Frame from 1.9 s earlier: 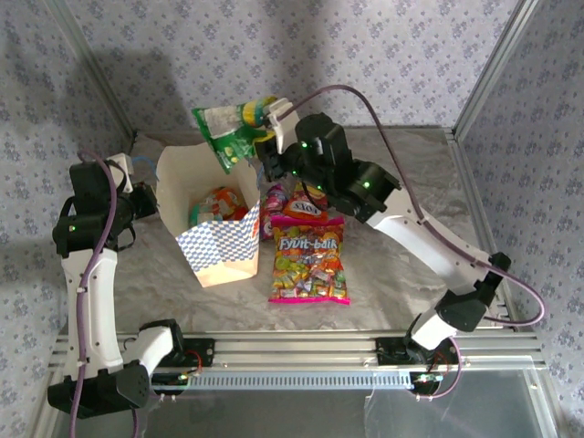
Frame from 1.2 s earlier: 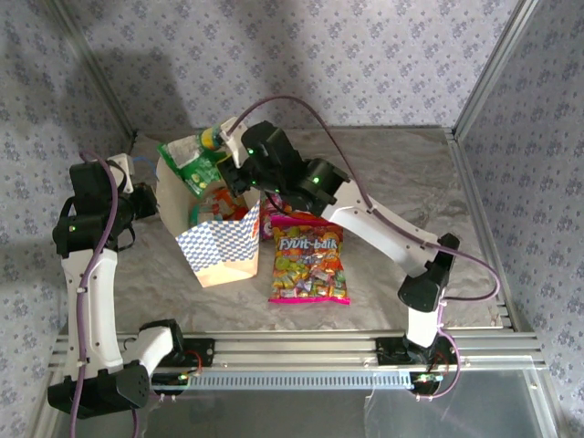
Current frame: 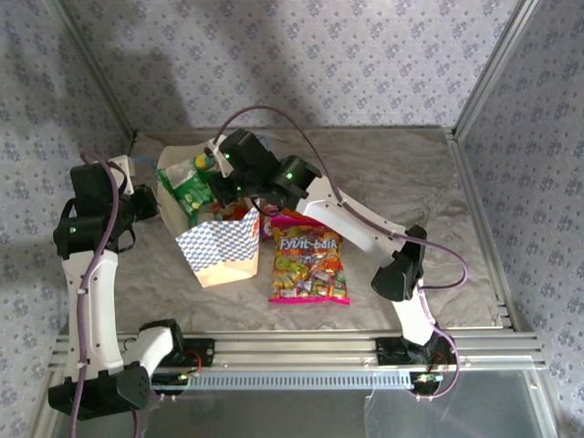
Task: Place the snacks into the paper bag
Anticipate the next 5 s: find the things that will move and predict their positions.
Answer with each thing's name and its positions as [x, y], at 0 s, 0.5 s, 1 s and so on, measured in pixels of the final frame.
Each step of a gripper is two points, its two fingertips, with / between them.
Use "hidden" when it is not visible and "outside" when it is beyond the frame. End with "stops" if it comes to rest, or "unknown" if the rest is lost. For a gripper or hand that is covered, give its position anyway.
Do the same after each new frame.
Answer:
green snack packet: [190, 184] [197, 195] [214, 212] [220, 211] stops
robot's right gripper: [213, 186]/[214, 186] [214, 193]/[214, 192] [208, 197]/[220, 191] [211, 197]/[224, 189] [227, 190]/[242, 181] [270, 179]/[291, 169] [326, 167]/[354, 167] [339, 172]/[368, 180] [335, 181]/[362, 192] [328, 184]/[355, 196] [323, 187]/[348, 199]

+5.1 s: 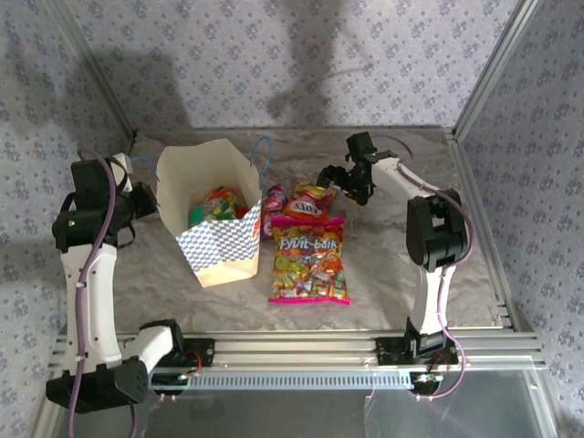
orange Fox's candy packet: [309, 202] [309, 202] [309, 202] [310, 202] [310, 202] [315, 201] [323, 200] [331, 198] [339, 192] [341, 179] [338, 167]
robot's right gripper: [321, 187]/[347, 199] [311, 190]/[336, 201] [304, 196]/[330, 206] [301, 200]/[326, 209] [302, 202]/[326, 210] [309, 204]/[325, 209] [321, 203]/[329, 205] [331, 201]/[335, 203] [340, 194]/[344, 196] [345, 183]/[349, 184] [342, 173]/[347, 174]

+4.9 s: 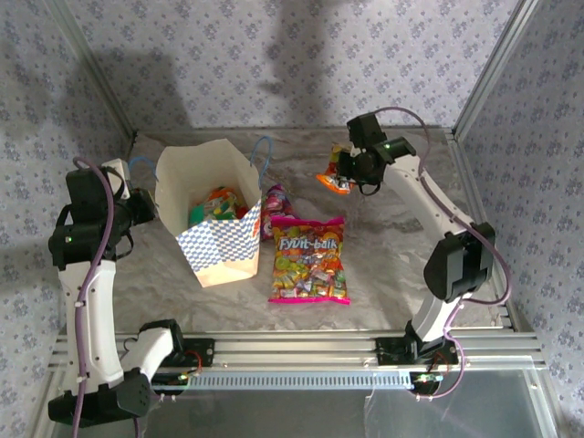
orange Fox's candy packet: [339, 169] [337, 159] [327, 150] [306, 144] [276, 141] [233, 150] [205, 158] [203, 162] [210, 169] stops
robot's right gripper: [342, 175]/[347, 176] [341, 167]/[346, 168] [335, 160]/[341, 160] [312, 156]/[318, 155] [282, 153]/[289, 151] [232, 162]/[237, 160] [211, 166]/[217, 164] [211, 170]/[216, 168] [217, 171]/[223, 169] [218, 174]/[222, 172] [212, 168]/[216, 167]

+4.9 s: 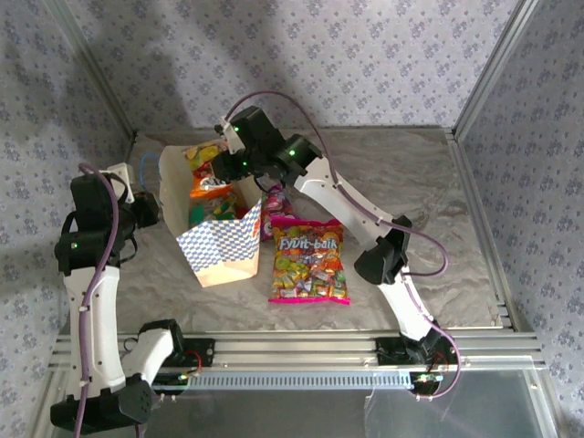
orange Fox's candy packet: [209, 170] [214, 189] stops
robot's left gripper: [144, 203]/[151, 201] [145, 203]/[152, 201] [146, 203]/[153, 201] [142, 198]/[155, 194] [144, 185]/[158, 181] [156, 173]/[173, 170] [154, 172]/[166, 169] [153, 174]/[156, 173] [147, 177]/[149, 176] [145, 180]/[147, 179] [148, 182]/[150, 182]
robot's right gripper: [215, 169]/[219, 168] [204, 168]/[219, 165] [200, 171]/[218, 163] [228, 173]/[248, 161] [278, 167]/[304, 153] [327, 161]/[357, 153] [336, 162]/[366, 158] [318, 172]/[350, 167] [302, 188]/[330, 185] [287, 192]/[311, 191] [281, 196]/[305, 195]

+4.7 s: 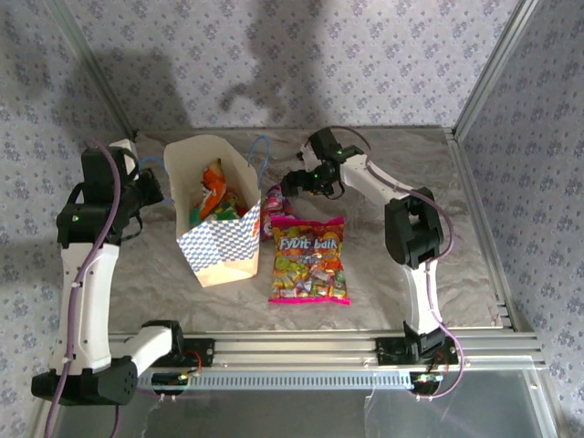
purple Fox's candy packet: [276, 212] [276, 212] [276, 212] [277, 212] [279, 211] [281, 210] [292, 206] [300, 202] [305, 198] [310, 191] [314, 179]
robot's right gripper: [285, 193]/[309, 193] [277, 197]/[300, 196] [269, 203]/[293, 202] [263, 207]/[288, 205] [264, 212]/[287, 206] [272, 210]/[290, 206] [290, 204]/[302, 202] [300, 199]/[313, 199] [303, 198]/[313, 197] [306, 187]/[313, 187] [311, 175]/[318, 175]

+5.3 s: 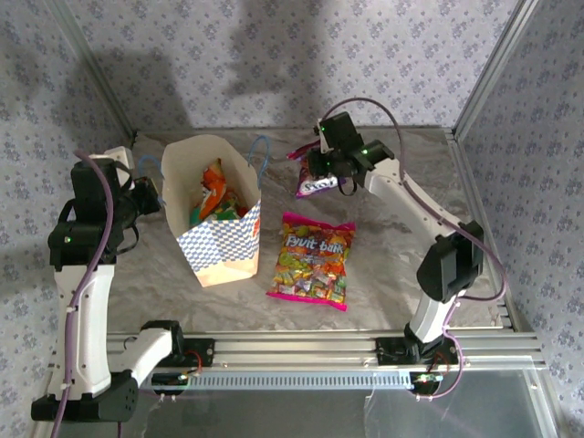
purple Fox's candy packet: [317, 169] [321, 158] [322, 148] [310, 140] [301, 138] [267, 137] [238, 140] [213, 148] [199, 164] [197, 172] [198, 178]
robot's left gripper: [145, 187]/[149, 186] [145, 188]/[149, 187] [143, 191]/[143, 191] [139, 199]/[140, 199] [139, 204]/[139, 204] [140, 203]/[140, 203] [136, 204]/[136, 204] stops
robot's right gripper: [314, 164]/[321, 164] [320, 155]/[329, 154] [323, 144]/[332, 142] [313, 136]/[322, 133] [305, 134]/[316, 131] [270, 131]/[281, 126] [240, 132]/[249, 128] [214, 145]/[223, 141] [199, 159]/[207, 156] [195, 169]/[202, 166] [193, 172]/[203, 169]

